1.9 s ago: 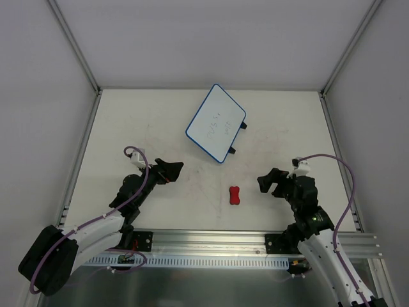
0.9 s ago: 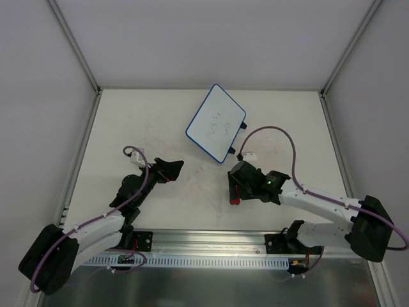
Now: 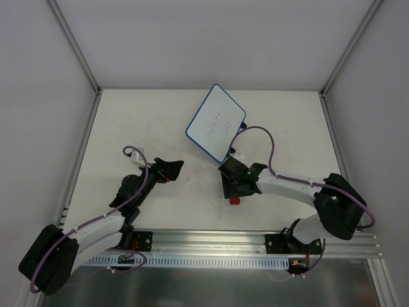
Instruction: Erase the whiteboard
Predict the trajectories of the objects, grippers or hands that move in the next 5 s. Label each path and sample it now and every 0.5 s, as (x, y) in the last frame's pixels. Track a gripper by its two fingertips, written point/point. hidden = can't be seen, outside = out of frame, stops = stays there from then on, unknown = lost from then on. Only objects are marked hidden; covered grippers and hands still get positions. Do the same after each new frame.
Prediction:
red bone-shaped eraser: (235, 195) (236, 194) (236, 194) (237, 194) (237, 194) (237, 194) (237, 194) (235, 176) (230, 156) (221, 139) (217, 133)
left gripper: (184, 161)/(157, 158) (184, 161)/(157, 158) (184, 161)/(157, 158) (184, 161)/(157, 158) (184, 161)/(157, 158) (184, 161)/(157, 158) (184, 161)/(157, 158) (184, 161)/(157, 158) (188, 157)/(162, 153) (199, 147)/(175, 140) (203, 143)/(181, 135)
right gripper: (226, 198)/(242, 196) (230, 199)/(243, 197) (230, 199)/(243, 197) (229, 198)/(243, 196) (228, 195)/(243, 193) (229, 195)/(243, 193) (230, 196)/(243, 194) (229, 179)/(241, 177) (225, 158)/(236, 157) (217, 140)/(228, 140) (213, 133)/(223, 133)

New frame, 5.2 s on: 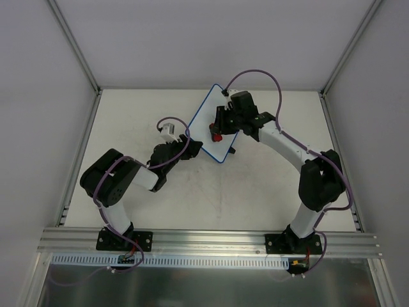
red bone-shaped eraser: (216, 132) (215, 134) (214, 134) (212, 135) (212, 134) (219, 135) (211, 135) (207, 136) (214, 136) (216, 133) (211, 128)
left gripper: (203, 143)/(181, 134) (205, 140)/(184, 132) (204, 139)/(182, 131) (204, 138)/(181, 130) (202, 137)/(179, 130) (199, 137)/(175, 128) stops
right gripper: (212, 132)/(222, 133) (211, 134)/(221, 135) (210, 133)/(221, 135) (208, 133)/(218, 135) (208, 133)/(218, 134) (215, 133)/(225, 135) (207, 134)/(218, 135) (203, 136)/(213, 136) (210, 136)/(220, 136) (212, 131)/(222, 132) (207, 126)/(218, 127)

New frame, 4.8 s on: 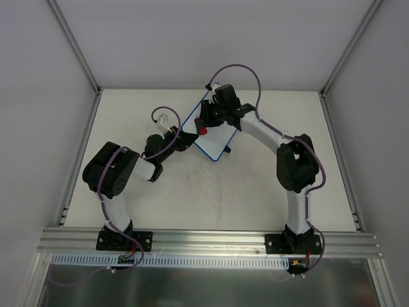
red bone-shaped eraser: (201, 126) (226, 130) (228, 130) (211, 118) (224, 120) (228, 126) (218, 129) (204, 131) (207, 133) (218, 134) (229, 137)
right gripper: (197, 125)/(207, 126) (222, 128)/(233, 129) (225, 128)/(235, 130) (207, 117)/(217, 118) (220, 118)/(231, 120) (225, 124)/(235, 126) (215, 129)/(225, 129) (201, 132)/(211, 132) (203, 133)/(213, 133) (214, 134)/(224, 135) (225, 137)/(236, 138)

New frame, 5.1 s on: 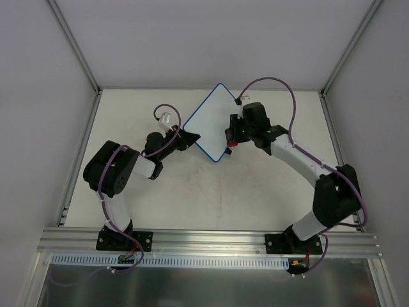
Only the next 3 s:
red bone-shaped eraser: (231, 138) (240, 190) (236, 207) (223, 202) stops
left gripper: (201, 136)/(176, 125) (201, 136)/(176, 125) (203, 136)/(178, 125) (196, 140)/(171, 130) (192, 148)/(166, 137) (184, 154)/(168, 150) (174, 164)/(157, 160)
right gripper: (227, 138)/(238, 139) (235, 193)/(246, 191) (231, 209)/(243, 206) (215, 210)/(229, 204) (229, 207)/(243, 203) (242, 202)/(255, 200) (252, 203)/(265, 203)

